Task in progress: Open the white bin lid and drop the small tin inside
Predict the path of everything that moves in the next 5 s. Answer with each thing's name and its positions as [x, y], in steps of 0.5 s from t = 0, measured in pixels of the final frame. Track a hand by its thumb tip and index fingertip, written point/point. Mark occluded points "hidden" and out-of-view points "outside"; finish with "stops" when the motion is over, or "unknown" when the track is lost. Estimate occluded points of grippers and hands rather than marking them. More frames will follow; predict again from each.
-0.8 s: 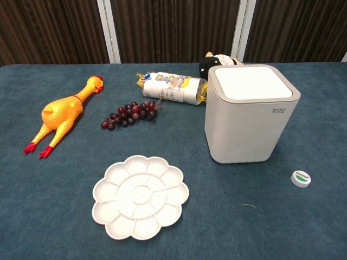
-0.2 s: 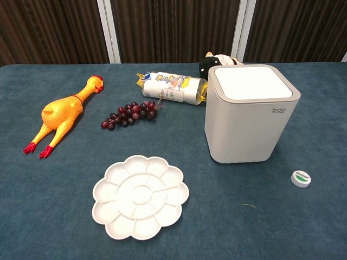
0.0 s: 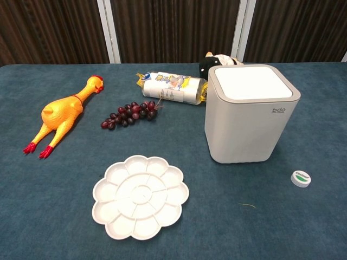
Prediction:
white bin lid: [253, 83] [253, 83] [253, 83] [252, 83] [253, 82] [252, 76] [247, 52] stops
five-fingered robot hand: outside outside [309, 93]/[272, 64] [296, 106]/[260, 82] [298, 107]/[262, 83] [308, 96]/[274, 70] [346, 49]/[313, 19] outside [345, 169]/[333, 141] [332, 186]/[313, 161] [315, 185]/[298, 165]

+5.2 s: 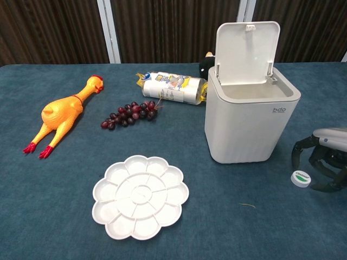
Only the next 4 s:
small white tin with green label: [301, 179] [301, 179] [303, 178] [313, 158] [328, 100] [294, 64] [260, 83] hidden hidden
five-fingered robot hand: [312, 187]/[295, 168] [309, 188]/[294, 170] [308, 186]/[297, 170] [318, 167]/[309, 149] [334, 110]/[325, 89] [298, 74]/[291, 52] [266, 89]/[255, 63] [306, 73]/[291, 31] outside

